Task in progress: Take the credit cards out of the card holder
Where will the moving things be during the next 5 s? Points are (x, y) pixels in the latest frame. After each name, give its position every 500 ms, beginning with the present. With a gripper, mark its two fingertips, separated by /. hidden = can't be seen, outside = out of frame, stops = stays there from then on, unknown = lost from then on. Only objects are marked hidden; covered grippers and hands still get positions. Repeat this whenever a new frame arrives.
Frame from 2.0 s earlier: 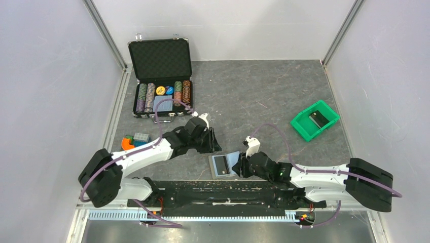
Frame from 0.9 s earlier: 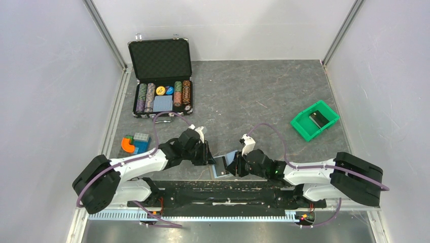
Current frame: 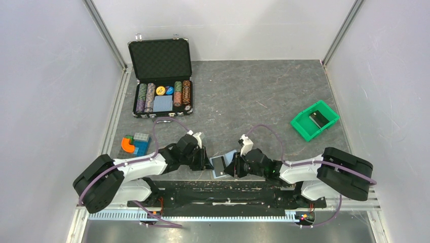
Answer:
black credit card: (219, 166) (219, 167) (220, 167) (221, 167) (222, 167) (222, 167) (223, 167) (225, 167) (228, 166) stops
robot's left gripper: (211, 168)/(213, 168) (211, 168)/(212, 168) (212, 168)/(213, 168) (213, 168)/(214, 168) (213, 168)/(214, 168) (214, 168)/(215, 168) (215, 168)/(216, 168) (215, 168)/(215, 168) (215, 168)/(215, 168) (211, 166)/(214, 166) (219, 165)/(222, 165)
robot's right gripper: (224, 171)/(226, 170) (226, 172)/(226, 172) (227, 171)/(228, 170) (226, 169)/(228, 169) (228, 168)/(229, 168) (226, 168)/(228, 168) (229, 168)/(229, 168) (232, 167)/(232, 167) (235, 165)/(235, 165) stops

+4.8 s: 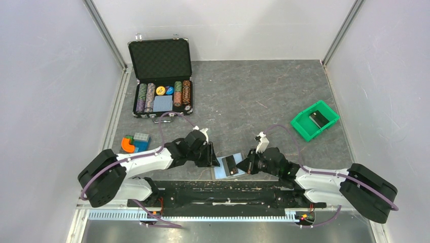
black credit card: (230, 166) (231, 166) (231, 165) (233, 164) (238, 155) (236, 147) (235, 144) (233, 148) (225, 159) (221, 167) (219, 168)
robot's left gripper: (215, 165)/(219, 165) (222, 166)/(224, 166) (224, 166)/(226, 166) (225, 166)/(226, 166) (218, 167)/(221, 167) (223, 155)/(231, 156) (231, 152)/(237, 153) (233, 156)/(233, 156) (221, 168)/(221, 168) (217, 177)/(217, 177) (216, 179)/(216, 179)
robot's right gripper: (236, 165)/(236, 165) (237, 165)/(237, 165) (237, 165)/(239, 164) (235, 165)/(235, 165) (242, 156)/(242, 156) (239, 152)/(239, 152) (240, 147)/(240, 147) (238, 151)/(239, 149) (232, 151)/(237, 141) (227, 165)/(228, 154) (226, 163)/(226, 163)

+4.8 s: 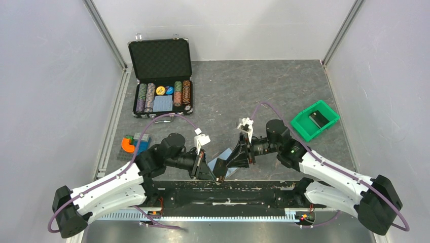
black credit card: (220, 170) (219, 166) (224, 150) (254, 129) (287, 120) (317, 117) stops
robot's left gripper: (216, 179)/(216, 179) (213, 174)/(217, 179) (202, 161)/(214, 170) (184, 145)/(200, 153) (181, 144)/(197, 151) stops
robot's right gripper: (227, 165)/(227, 161) (226, 160)/(226, 160) (231, 145)/(231, 145) (256, 127)/(256, 127) (307, 111)/(307, 111) (327, 113)/(327, 113) (326, 120)/(326, 120) (325, 118)/(325, 118) (323, 118)/(323, 118) (327, 120)/(327, 120) (328, 119)/(328, 119)

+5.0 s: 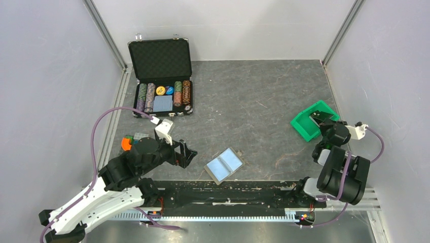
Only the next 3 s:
robot's left gripper: (180, 143)/(196, 151) (180, 143)/(196, 151) (180, 143)/(196, 151) (179, 143)/(196, 151) (179, 142)/(195, 150) (174, 140)/(191, 147) (172, 139)/(189, 146)
robot's right gripper: (328, 119)/(328, 119) (329, 117)/(329, 117) (330, 113)/(331, 117) (333, 112)/(335, 116) (312, 95)/(317, 100) (260, 122)/(272, 121) (258, 136)/(272, 128)

